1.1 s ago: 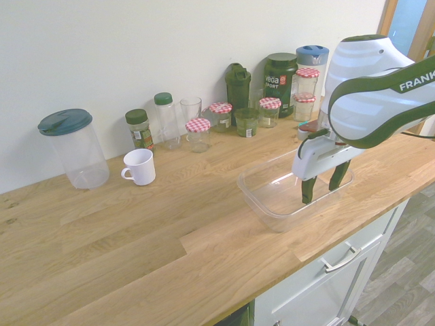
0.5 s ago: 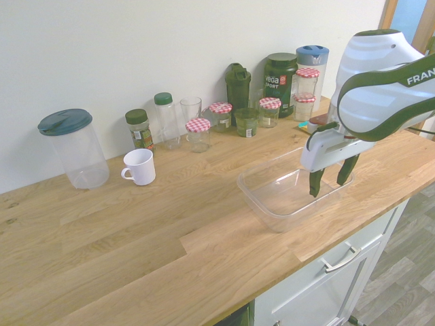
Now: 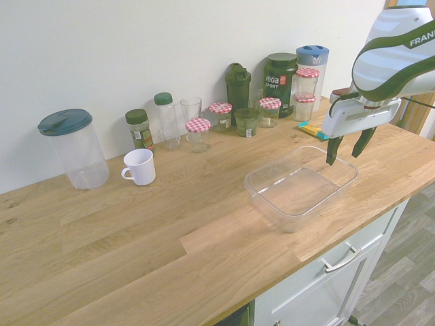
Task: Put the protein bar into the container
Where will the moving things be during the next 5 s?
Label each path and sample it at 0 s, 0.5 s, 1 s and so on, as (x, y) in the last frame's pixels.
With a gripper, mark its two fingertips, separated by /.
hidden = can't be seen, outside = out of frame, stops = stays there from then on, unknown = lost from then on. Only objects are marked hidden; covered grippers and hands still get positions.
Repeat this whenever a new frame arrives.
yellow and teal protein bar: (315, 131) (315, 131) (315, 131) (315, 131) (315, 131) (315, 131) (315, 131) (314, 131) (313, 132) (318, 122) (328, 120)
robot gripper: (330, 164)/(355, 157) (323, 141)/(346, 134) (314, 130)/(335, 122) (312, 132)/(331, 123) (311, 135)/(331, 127) (311, 139)/(330, 130) (311, 140)/(329, 133) (313, 139)/(326, 133) (314, 138)/(323, 134) (319, 130)/(328, 124) (329, 130)/(340, 123)

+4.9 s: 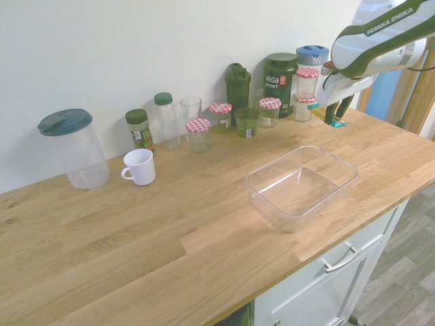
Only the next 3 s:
yellow and teal protein bar: (327, 115) (331, 133) (313, 138) (303, 148) (300, 158) (305, 168) (307, 175)
robot gripper: (328, 124)/(338, 119) (333, 144)/(344, 136) (315, 149)/(328, 140) (305, 158)/(317, 148) (302, 167)/(314, 157) (306, 173)/(318, 163) (308, 176)/(320, 166)

